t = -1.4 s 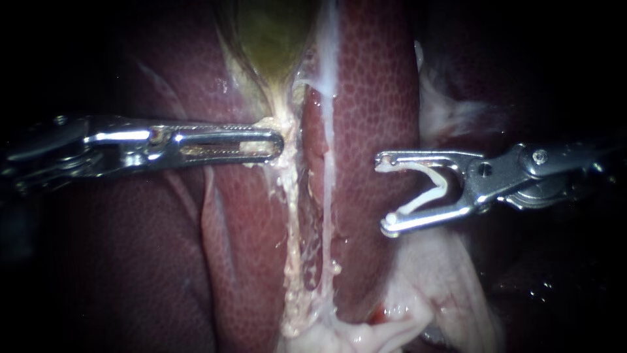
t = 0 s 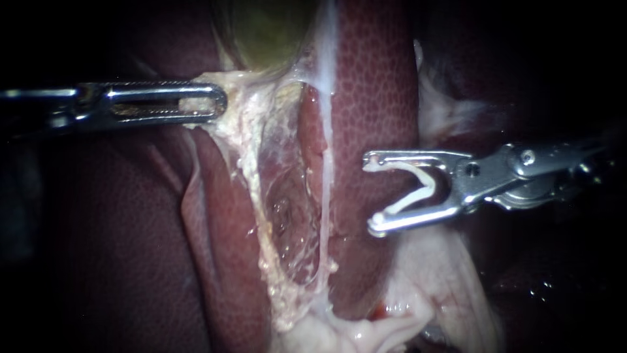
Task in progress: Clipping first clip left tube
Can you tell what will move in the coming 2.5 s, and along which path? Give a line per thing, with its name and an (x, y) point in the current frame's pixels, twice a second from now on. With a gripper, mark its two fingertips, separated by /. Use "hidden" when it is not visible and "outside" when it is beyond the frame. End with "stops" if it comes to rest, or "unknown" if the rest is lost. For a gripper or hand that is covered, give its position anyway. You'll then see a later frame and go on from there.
white surgical clip: (403, 187) (356, 199) (310, 211) (277, 228) (263, 254) (257, 269)
right gripper: (364, 160)/(370, 229) (323, 172)/(324, 238) (282, 183)/(277, 246) (254, 201)/(246, 263) (231, 230)/(235, 288) (224, 257)/(229, 295)

